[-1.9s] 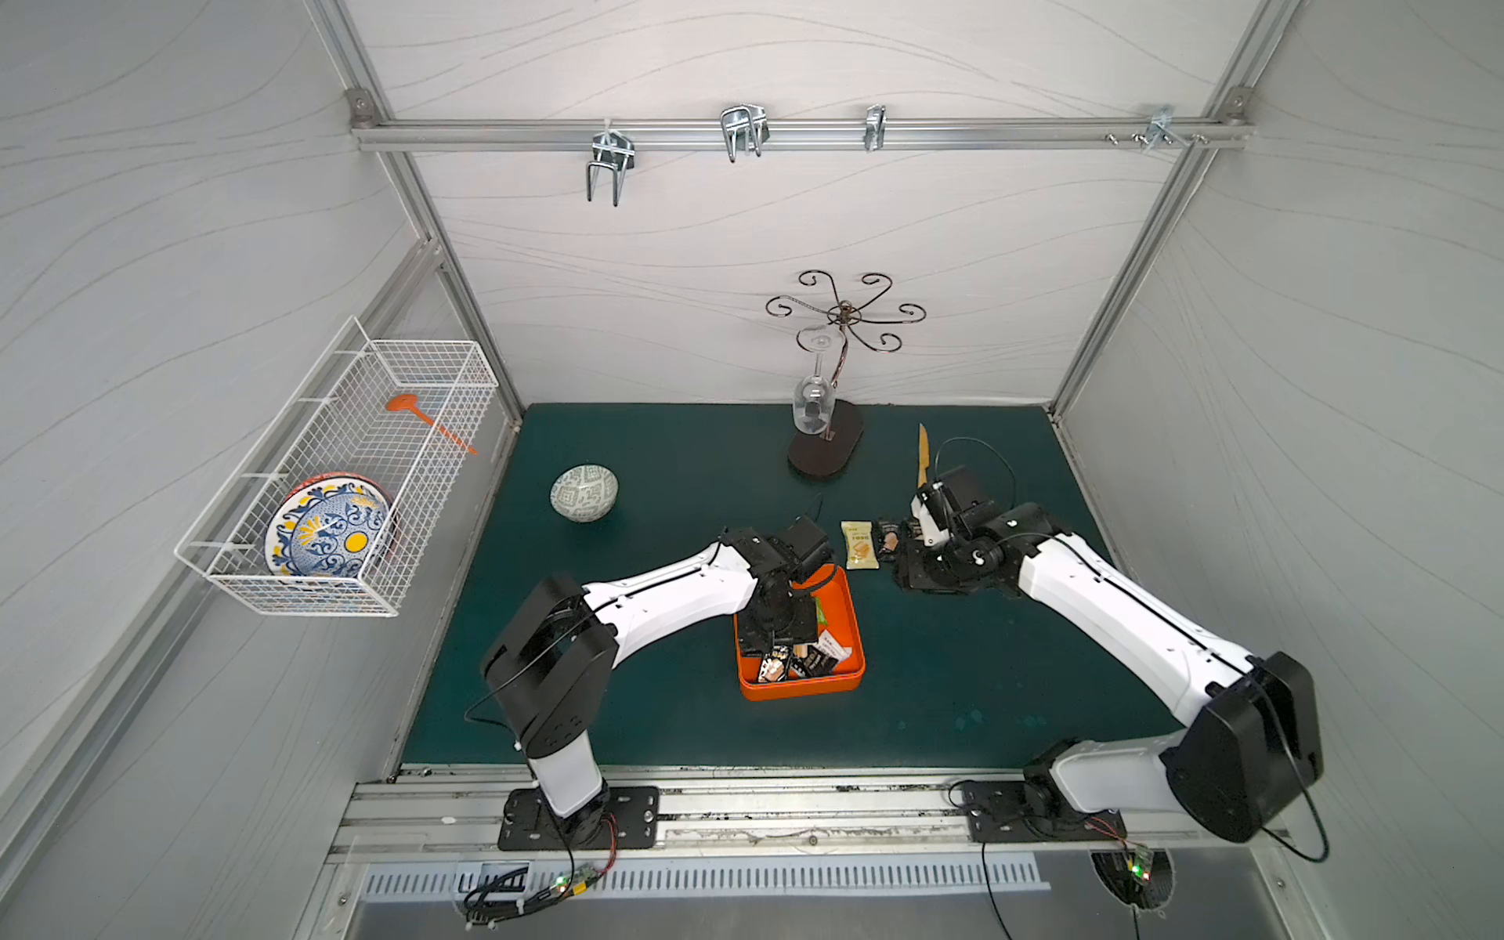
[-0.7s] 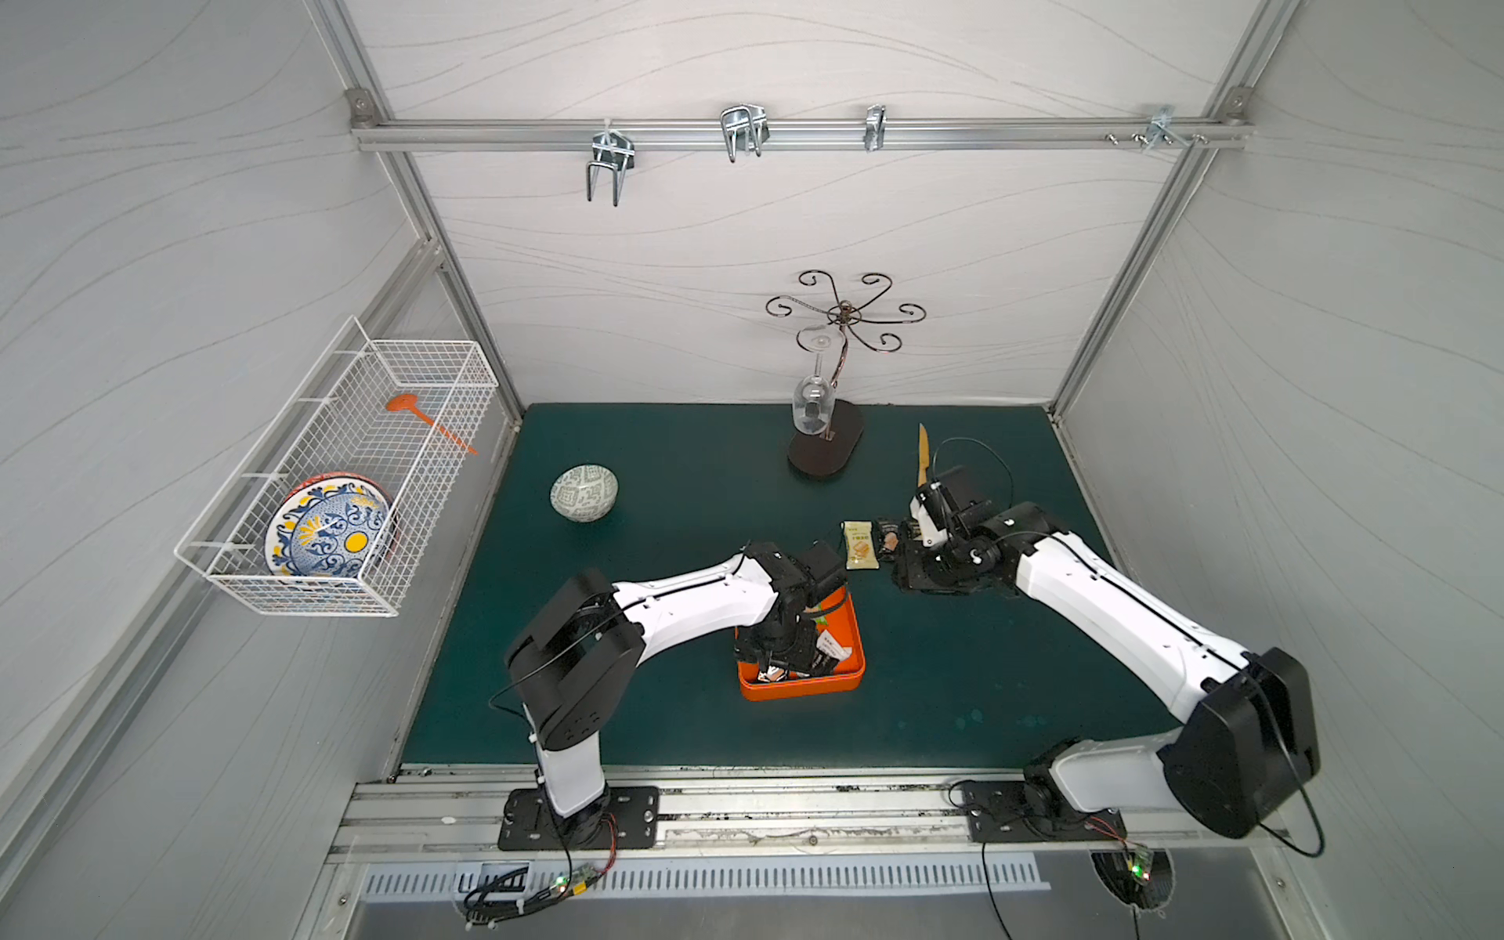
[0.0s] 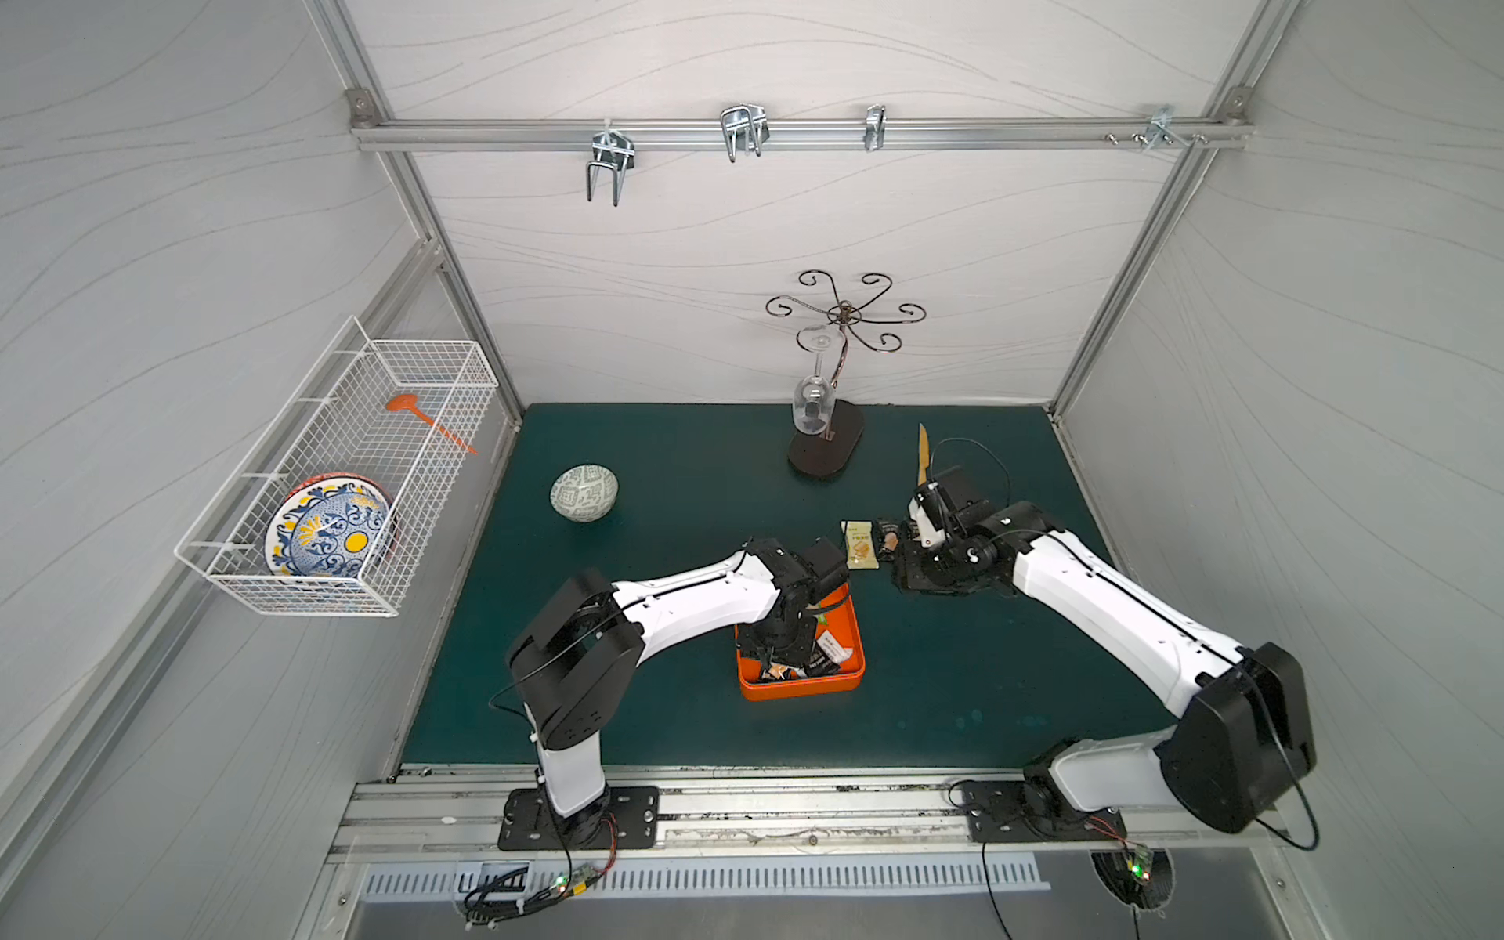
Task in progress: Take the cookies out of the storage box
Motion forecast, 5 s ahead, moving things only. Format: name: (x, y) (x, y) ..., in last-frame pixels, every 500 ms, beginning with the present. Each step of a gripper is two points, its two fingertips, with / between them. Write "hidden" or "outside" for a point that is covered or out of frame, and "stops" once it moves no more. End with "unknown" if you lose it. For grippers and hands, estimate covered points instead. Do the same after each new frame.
black cookie packet: (778, 663) (775, 663) (780, 660) (779, 656) (775, 644) (743, 595) (686, 576) stops
left gripper: (768, 663)/(787, 665) (766, 653)/(794, 656) (771, 660)/(794, 663) (772, 655)/(789, 657) (770, 642)/(782, 644) (738, 592)/(750, 595) (679, 571)/(691, 571) (677, 571)/(691, 571) (663, 566)/(703, 566) (686, 591)/(721, 591) (716, 617)/(749, 617)

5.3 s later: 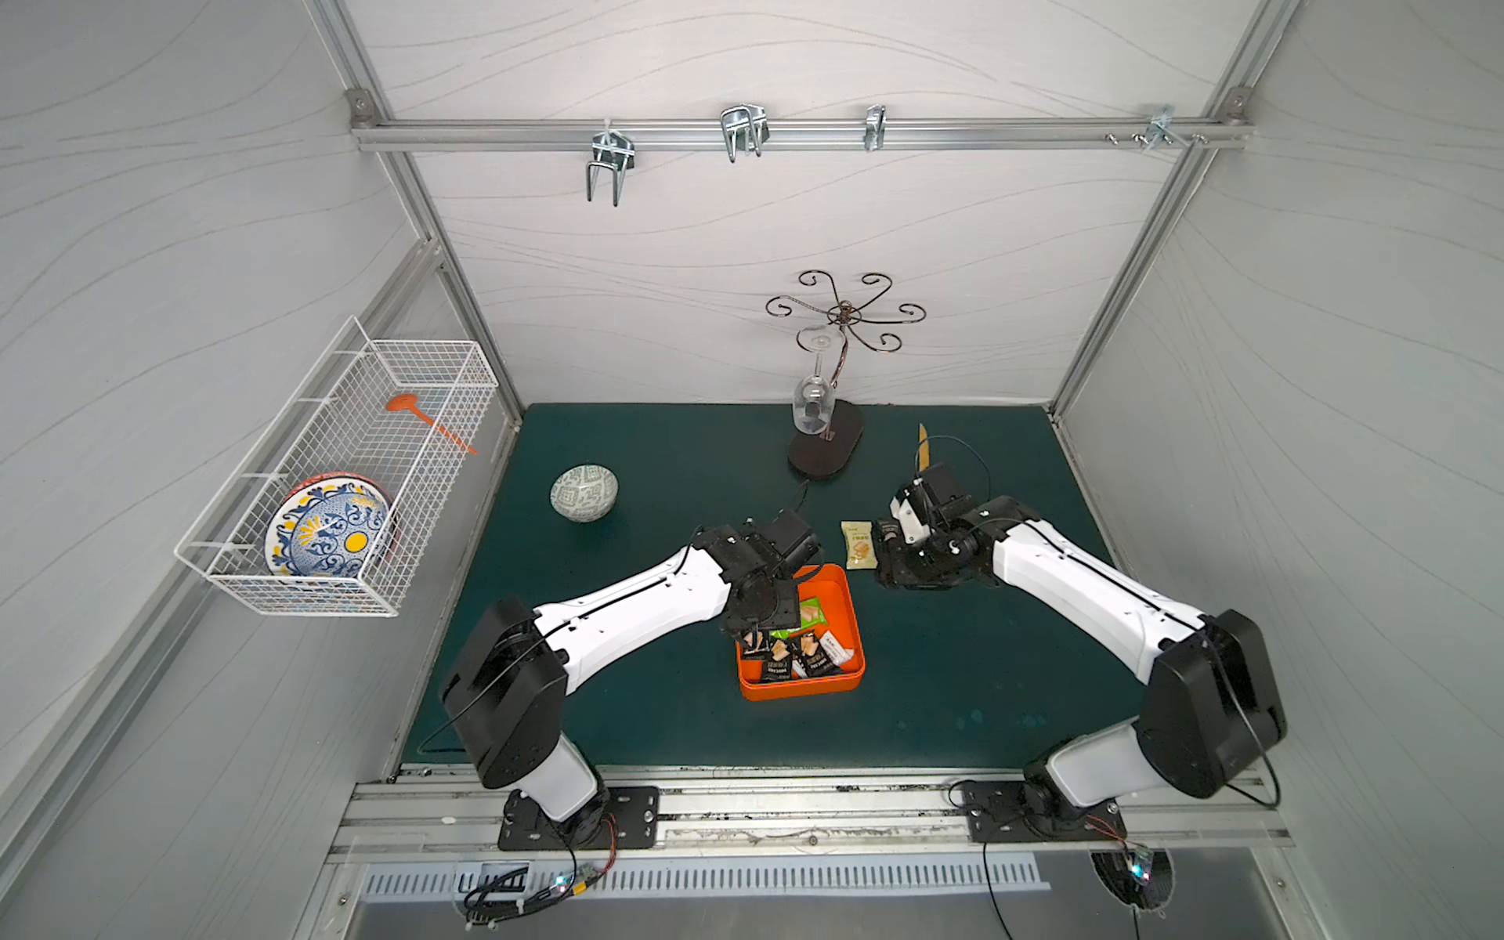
black cookie packet: (752, 632) (752, 632) (753, 636) (764, 632) (756, 632) (754, 632) (754, 631) (756, 619) (719, 606) (676, 594) (645, 585)
left gripper: (740, 634)/(773, 634) (739, 644)/(771, 646) (751, 643)/(777, 644) (761, 638)/(789, 641) (752, 642)/(779, 646) (752, 642)/(768, 646) (752, 641)/(766, 645) (752, 627)/(766, 632) (714, 612)/(728, 615) (669, 599)/(683, 600) (636, 589)/(652, 589)

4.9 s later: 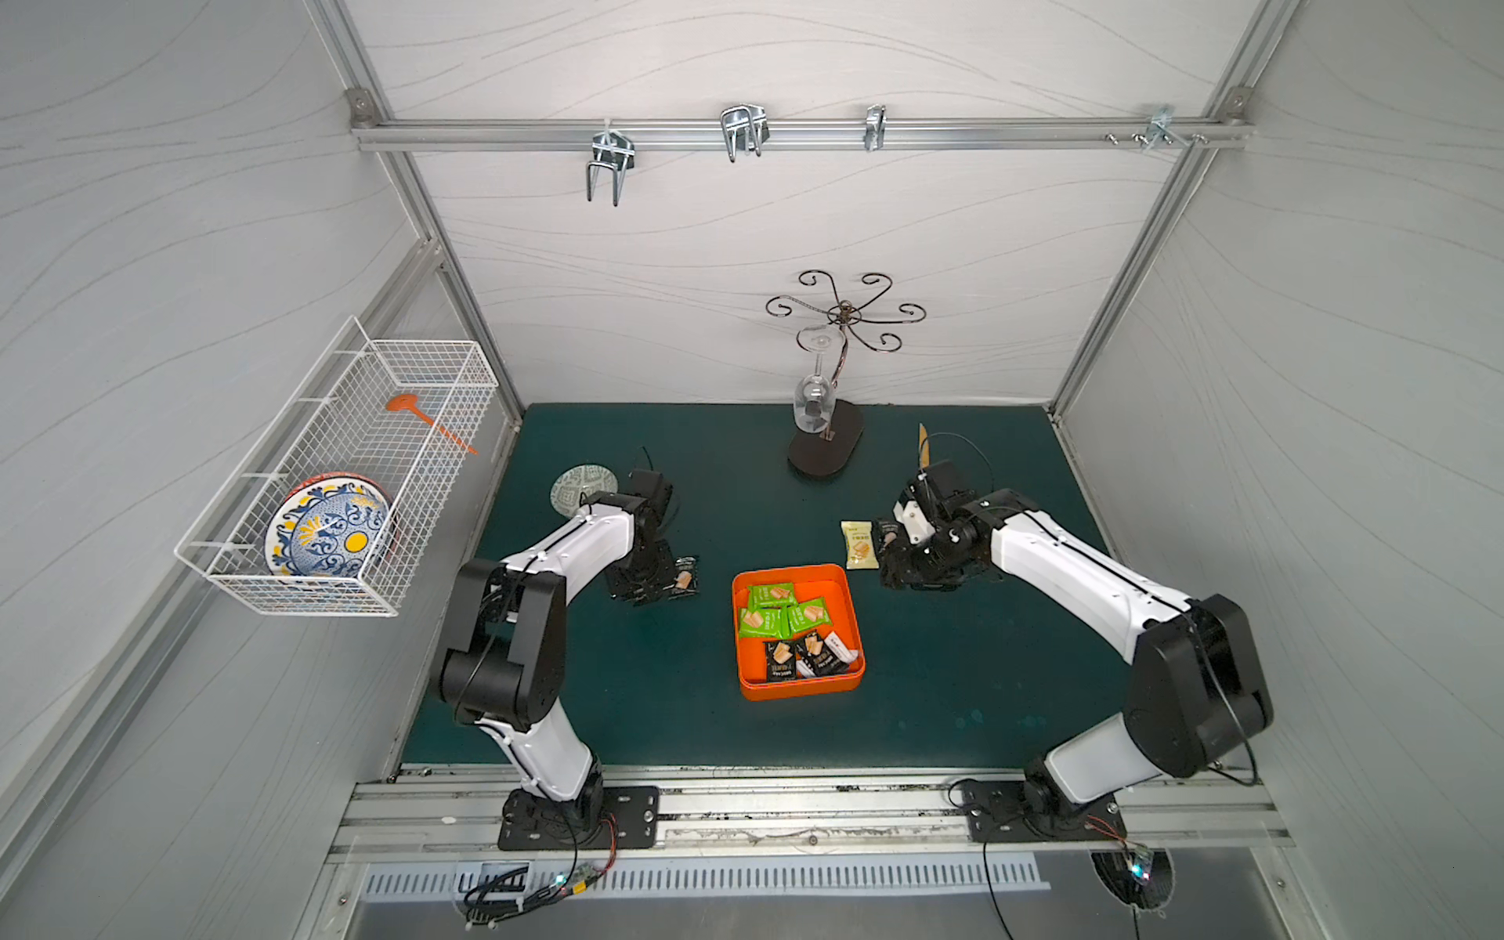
black cookie packet: (815, 653) (815, 653) (815, 653) (815, 653) (815, 653) (815, 653) (816, 653) (819, 649) (823, 613) (829, 562) (829, 534)
left gripper: (637, 590)/(651, 590) (635, 587)/(656, 587) (625, 576)/(660, 573) (660, 620)/(703, 592) (667, 627)/(707, 599) (651, 632)/(691, 603) stops
right gripper: (881, 555)/(891, 585) (881, 555)/(891, 585) (881, 557)/(891, 587) (848, 580)/(862, 606) (806, 627)/(827, 649) (799, 643)/(824, 659) (800, 648)/(820, 658) (807, 645)/(820, 648) (813, 608)/(825, 610) (820, 557)/(832, 558) (822, 530)/(834, 530)

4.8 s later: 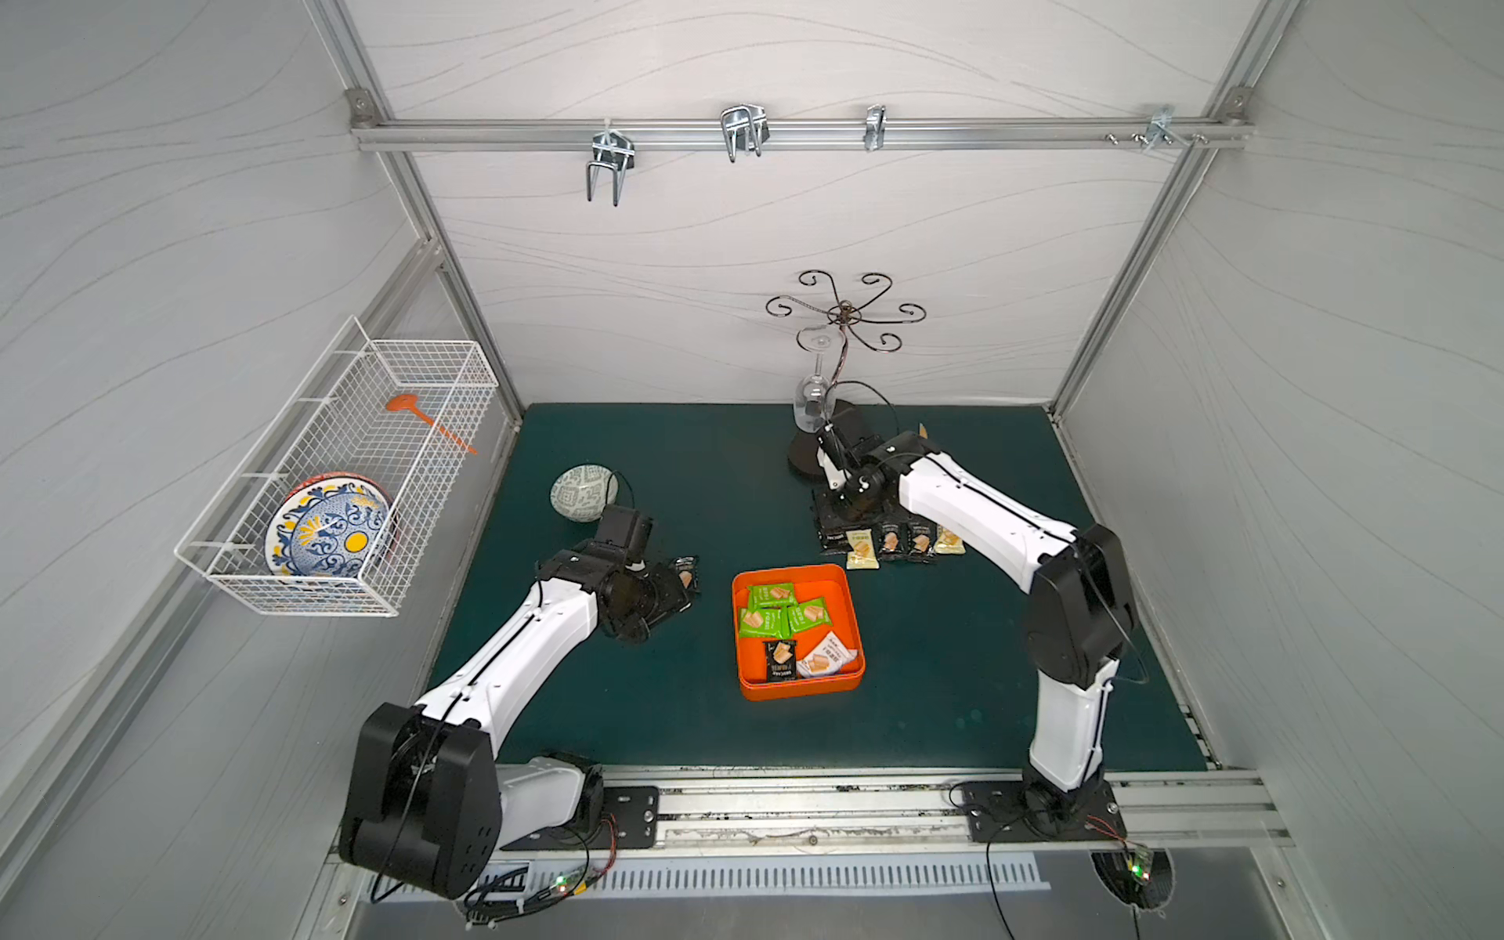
right gripper: (825, 526)/(837, 526) (817, 534)/(830, 534) (806, 536)/(833, 534) (808, 526)/(838, 524) (790, 607)/(817, 608) (769, 655)/(799, 655) (764, 665)/(793, 663) (765, 664)/(791, 660) (770, 659)/(786, 657) (776, 650)/(791, 650) (787, 638)/(801, 638)

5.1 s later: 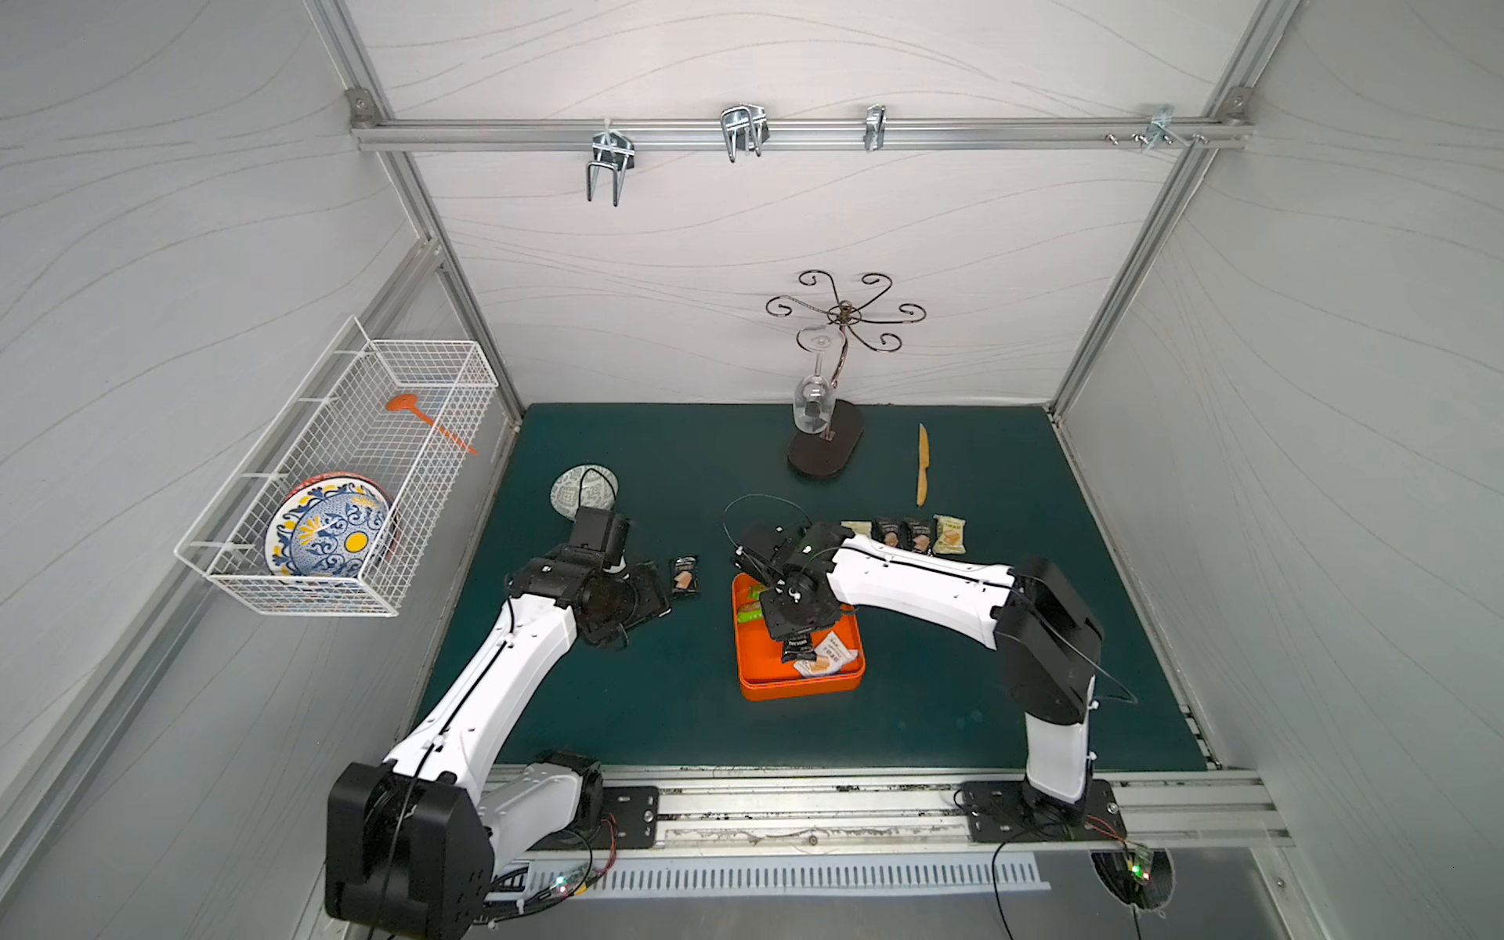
black cookie packet: (797, 644) (825, 631) (857, 608) (882, 607) (905, 606) stops
left gripper: (623, 642)/(665, 609) (626, 640)/(669, 607) (630, 633)/(673, 603) (633, 629)/(675, 600) (635, 625)/(677, 597) (635, 627)/(677, 599) (664, 637)/(708, 609) (658, 644)/(699, 610) (634, 647)/(672, 607) stops
right gripper: (790, 634)/(804, 634) (818, 622)/(832, 622) (850, 599)/(864, 599) (875, 598)/(889, 598) (897, 596)/(912, 596) (892, 588)/(919, 588) (877, 584)/(907, 585) (829, 596)/(856, 601) (785, 612)/(808, 619) (783, 615)/(807, 623) (789, 631)/(811, 638)

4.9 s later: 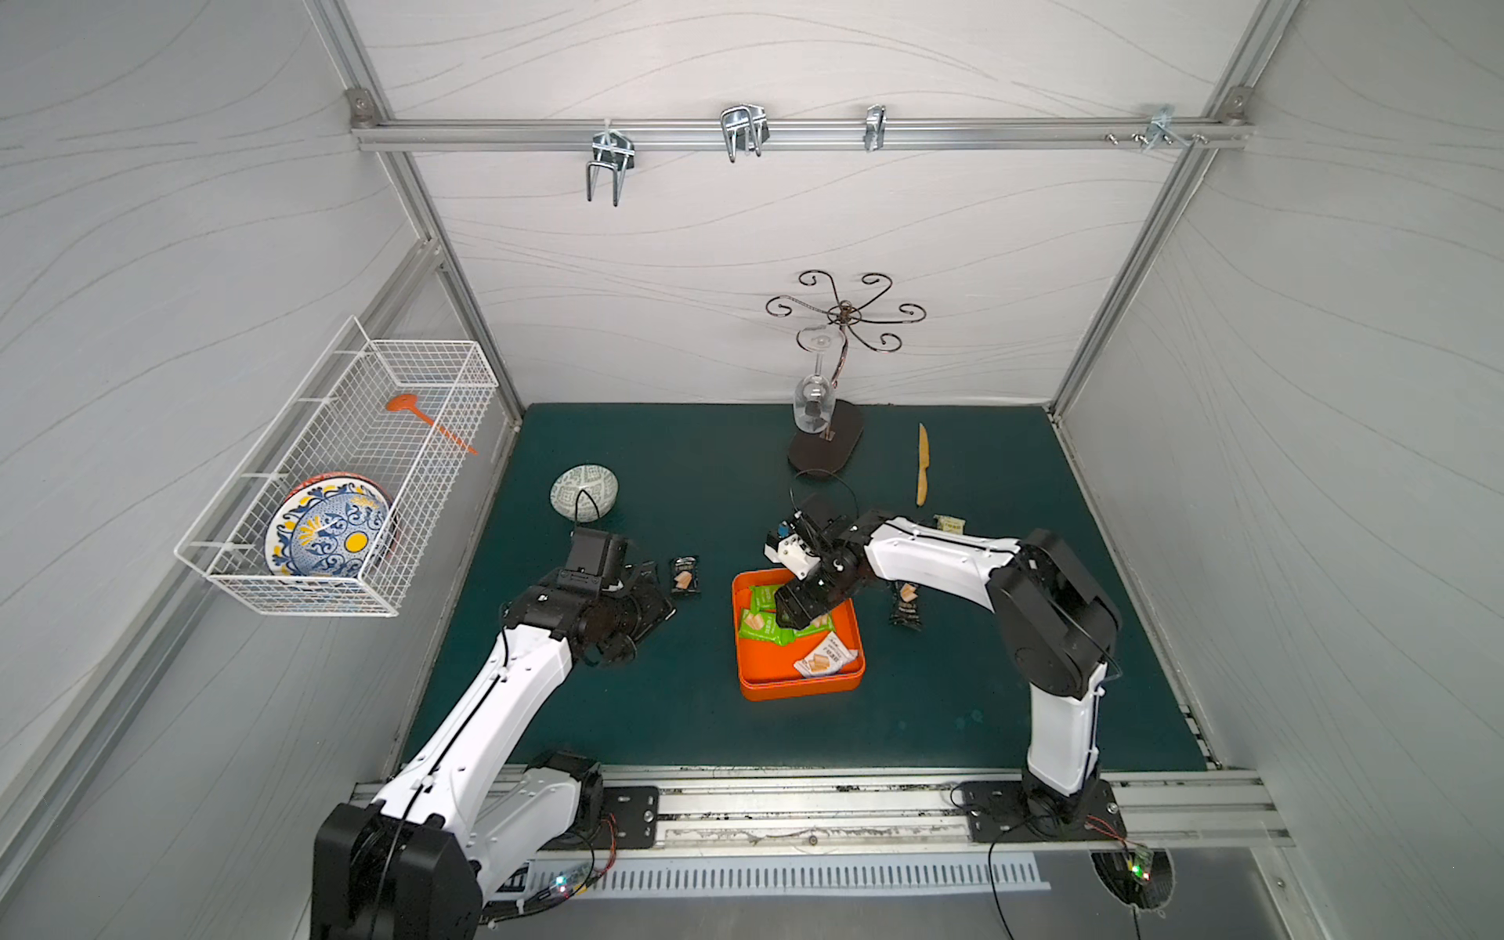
green cookie packet: (804, 625) (820, 649) (821, 658) (825, 650) (827, 639) (827, 631) (829, 625) (830, 623) hidden hidden hidden
right gripper: (783, 618)/(806, 625) (796, 644)/(818, 652) (798, 659)/(823, 669) (793, 662)/(821, 674) (797, 648)/(823, 660) (802, 635)/(826, 647) (808, 626)/(832, 639) (795, 619)/(819, 630) (788, 633)/(813, 643) (786, 654)/(813, 665) (785, 672)/(813, 684)

